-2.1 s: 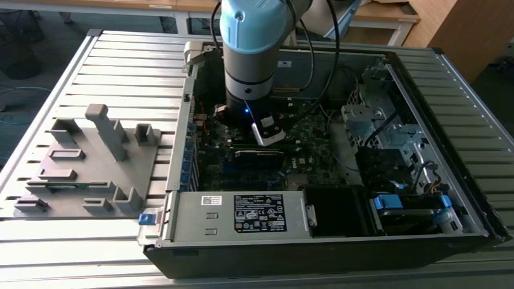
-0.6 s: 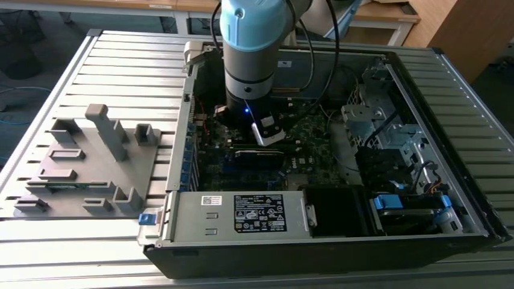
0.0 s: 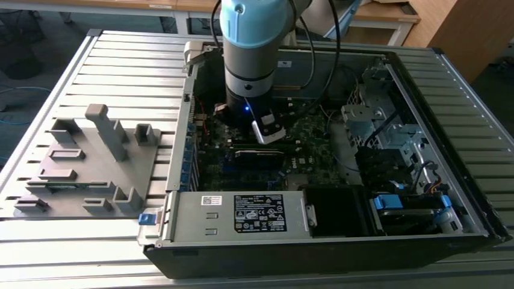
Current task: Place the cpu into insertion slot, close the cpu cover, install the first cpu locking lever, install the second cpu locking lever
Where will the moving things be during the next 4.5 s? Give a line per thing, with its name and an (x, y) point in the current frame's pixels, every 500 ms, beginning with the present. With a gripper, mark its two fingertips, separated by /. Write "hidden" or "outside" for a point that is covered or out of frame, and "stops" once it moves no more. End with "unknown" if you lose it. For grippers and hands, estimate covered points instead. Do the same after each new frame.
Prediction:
gripper: (249, 134)/(249, 134) (249, 132)/(249, 132) (249, 132)/(249, 132) (255, 132)/(255, 132) (259, 131)/(259, 131) (260, 128)/(260, 128) (260, 125)/(260, 125) (263, 124)/(263, 124) (266, 122)/(266, 122) (267, 121)/(267, 121)

